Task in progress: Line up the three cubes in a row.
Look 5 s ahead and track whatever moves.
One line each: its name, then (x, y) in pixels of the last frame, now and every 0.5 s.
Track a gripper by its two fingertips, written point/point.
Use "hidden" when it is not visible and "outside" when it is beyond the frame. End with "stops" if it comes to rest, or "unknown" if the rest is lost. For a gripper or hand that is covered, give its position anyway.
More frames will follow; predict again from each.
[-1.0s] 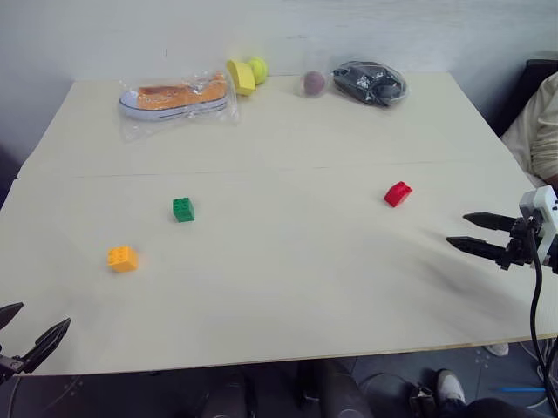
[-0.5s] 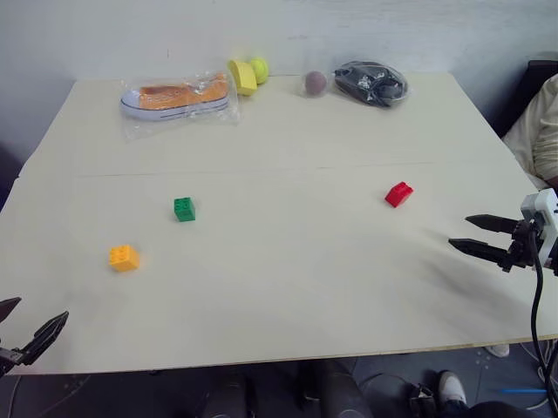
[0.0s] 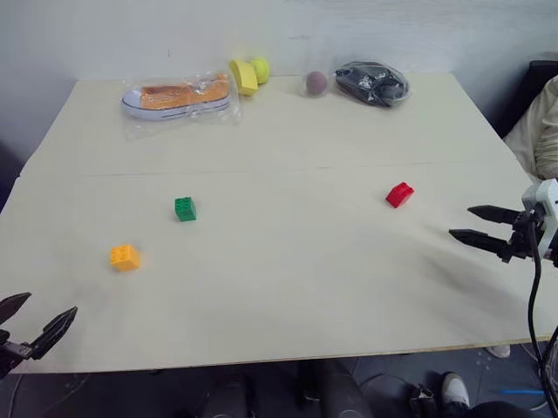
red toy brick: (398, 194) (398, 194) (398, 192) (369, 217) (347, 280) (347, 281) (350, 282) (357, 285) stops
green toy brick: (184, 209) (184, 209) (184, 209) (184, 209) (184, 209) (184, 209) (187, 208) (199, 205) (199, 205) (199, 205) (231, 236)
orange toy brick: (124, 258) (124, 258) (124, 258) (124, 258) hidden hidden (127, 256) (138, 248) hidden hidden hidden
left gripper: (31, 293)/(78, 307) (184, 213)/(203, 256) (235, 206)/(246, 259) (238, 217)/(244, 269) (240, 243)/(237, 298) (238, 241)/(236, 295) (144, 230)/(180, 254) (156, 211)/(196, 218) (176, 197)/(211, 203) (186, 199)/(219, 202) (231, 232)/(246, 242)
right gripper: (467, 209)/(448, 231) (415, 176)/(392, 192) (399, 185)/(385, 196) (364, 206)/(358, 226) (336, 269)/(337, 290) (333, 267)/(338, 300) (346, 200)/(344, 243) (336, 200)/(332, 243) (330, 199)/(325, 243) (328, 200)/(321, 245) (349, 229)/(348, 275)

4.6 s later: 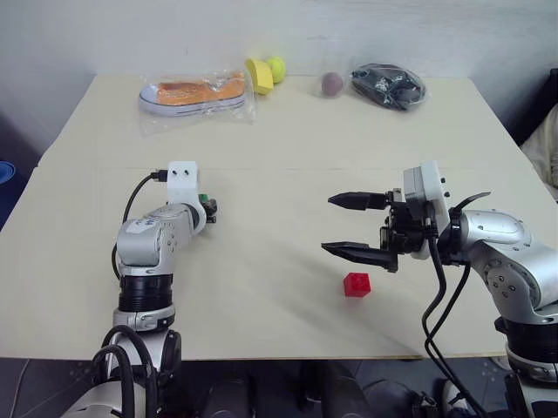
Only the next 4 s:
green toy brick: (199, 205) (236, 241) (269, 272) (271, 276) stops
orange toy brick: hidden hidden (138, 248) (138, 248) (138, 248) (138, 248) (138, 248) (141, 247) (165, 260)
left gripper: (187, 200)/(214, 201) (238, 237)/(250, 248) (282, 269)/(282, 289) (282, 274)/(281, 293) (226, 260)/(241, 284) (143, 249)/(180, 262) (117, 242)/(157, 246) (131, 237)/(165, 241) (174, 252)/(187, 265)
right gripper: (328, 199)/(321, 245) (353, 233)/(352, 280) (375, 262)/(379, 310) (379, 259)/(381, 307) (361, 245)/(365, 292) (342, 230)/(349, 277) (337, 226)/(344, 273) (337, 231)/(344, 278) (357, 250)/(365, 298)

